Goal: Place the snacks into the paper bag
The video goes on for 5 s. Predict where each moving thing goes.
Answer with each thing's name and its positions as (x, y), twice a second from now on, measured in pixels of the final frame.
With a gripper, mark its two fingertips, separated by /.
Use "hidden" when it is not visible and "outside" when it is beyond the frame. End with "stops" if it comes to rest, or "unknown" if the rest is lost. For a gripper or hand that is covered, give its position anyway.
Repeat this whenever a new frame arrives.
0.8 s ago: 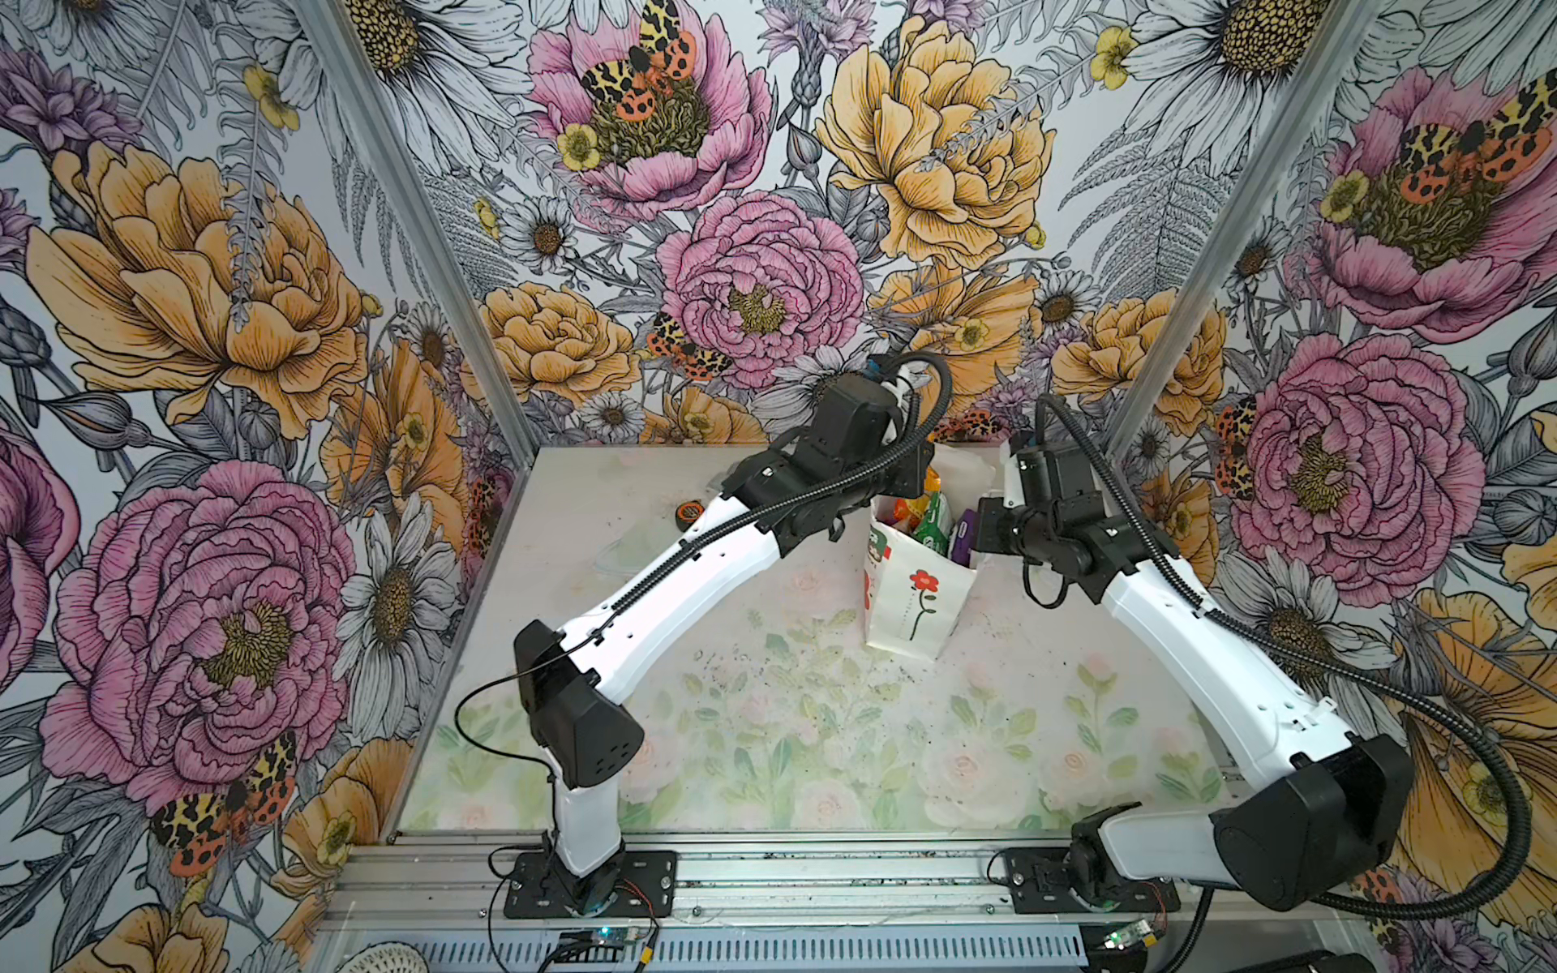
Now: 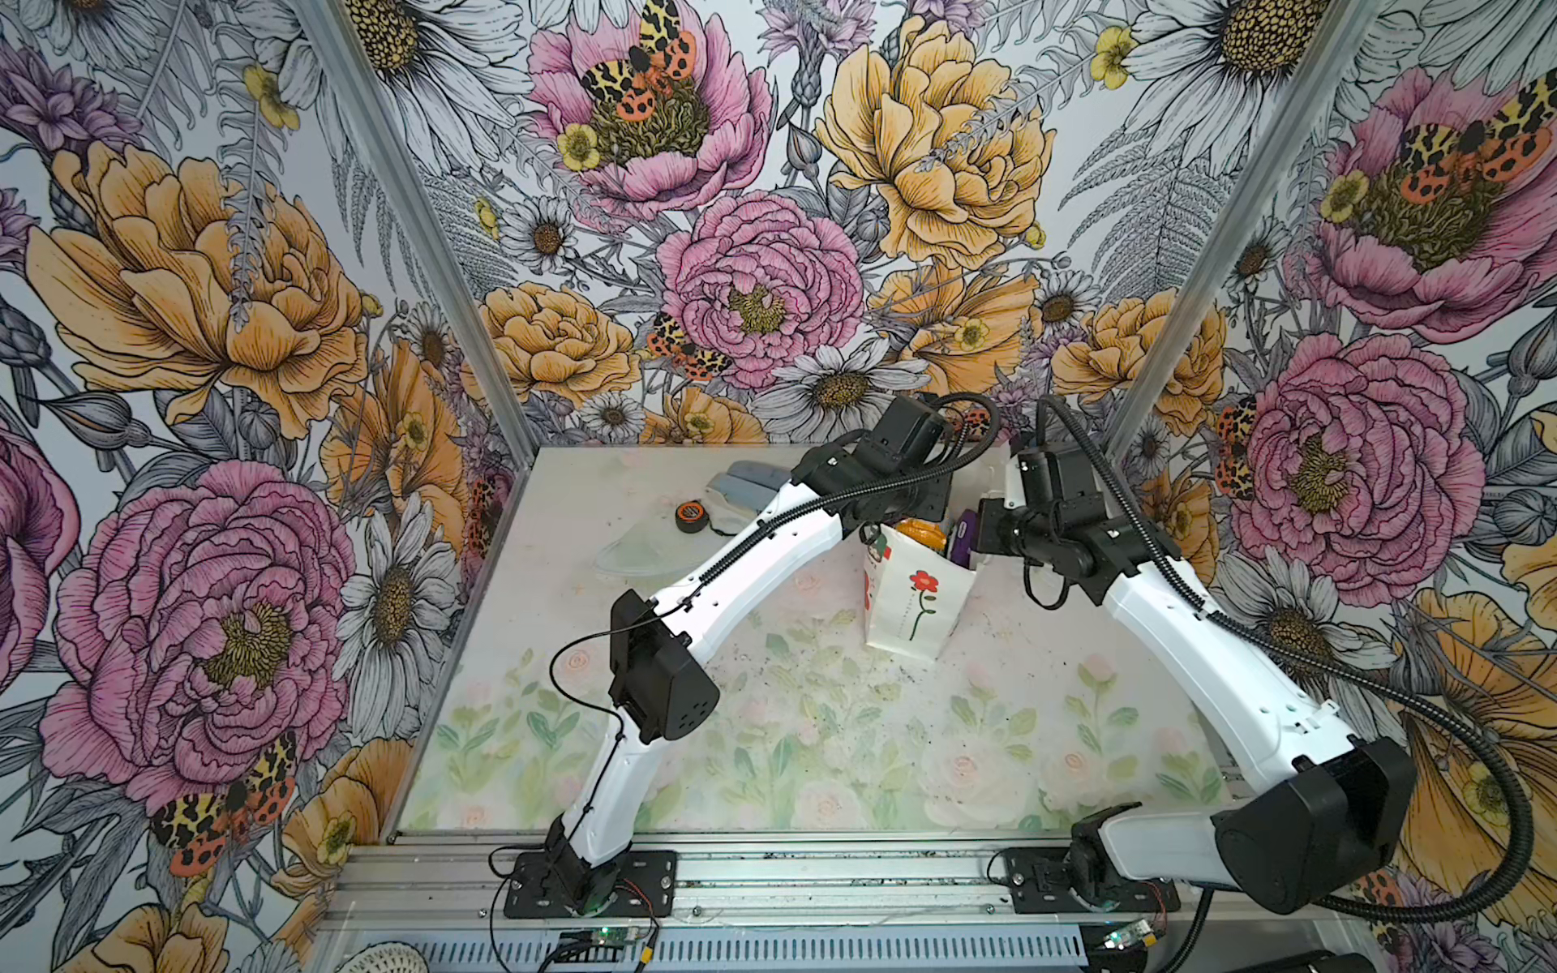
white paper bag with red flower: (927, 559) (927, 559) (927, 559) (925, 557) (907, 552) (859, 574) (839, 573) stops
orange and green snack packet: (920, 535) (915, 525) (919, 517) (918, 514) (903, 518) (850, 540) (820, 543) stops
purple snack packet: (963, 540) (963, 540) (963, 540) (959, 540) (937, 533) (888, 543) (865, 543) stops
robot's left gripper: (917, 485)/(948, 492) (888, 463)/(942, 474) (834, 454)/(889, 454) (869, 494)/(894, 493) (876, 487)/(877, 487) (823, 514)/(824, 514) (802, 509)/(816, 505) (756, 507)/(803, 491) (650, 498)/(719, 480) (559, 580)/(630, 550) (580, 589)/(654, 581)
robot's right gripper: (981, 520)/(982, 521) (981, 521)/(982, 521) (980, 521)/(981, 521) (975, 521)/(977, 521) (947, 504)/(948, 504) (906, 509)/(907, 509) (886, 501)/(906, 502) (881, 492)/(919, 495) (925, 491)/(989, 486) (1053, 516)/(1135, 534) (1069, 564)/(1144, 590)

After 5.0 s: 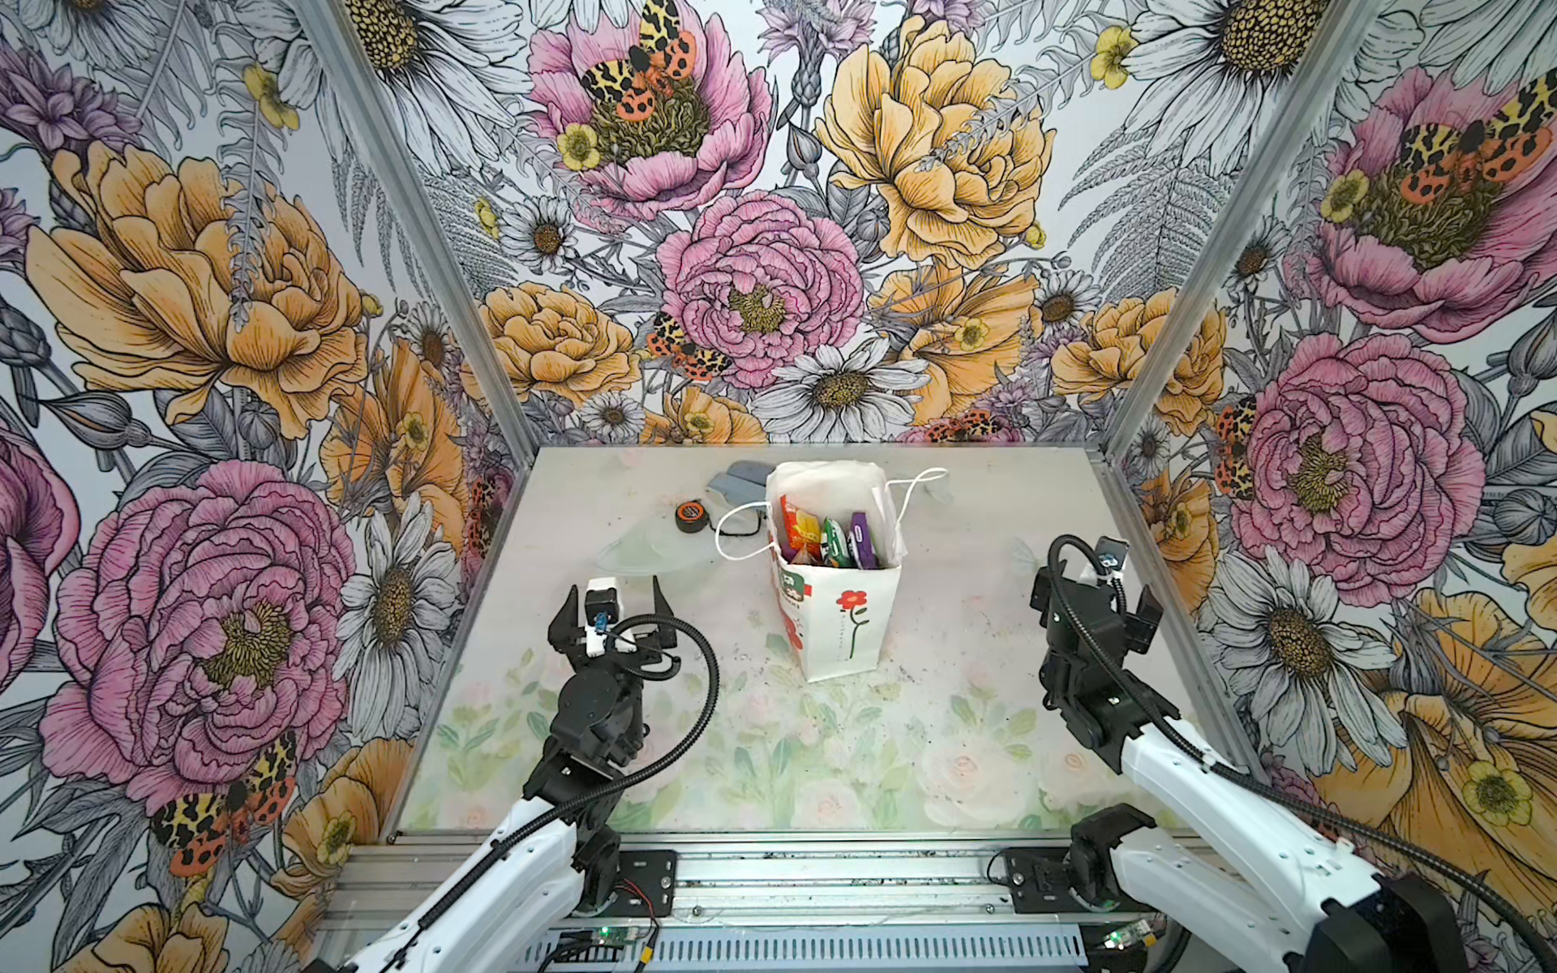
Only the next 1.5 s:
robot's right gripper: (1067, 565)/(1142, 590) (1031, 586)/(1100, 599) (1020, 570)/(1087, 577) (1030, 563)/(1094, 575)

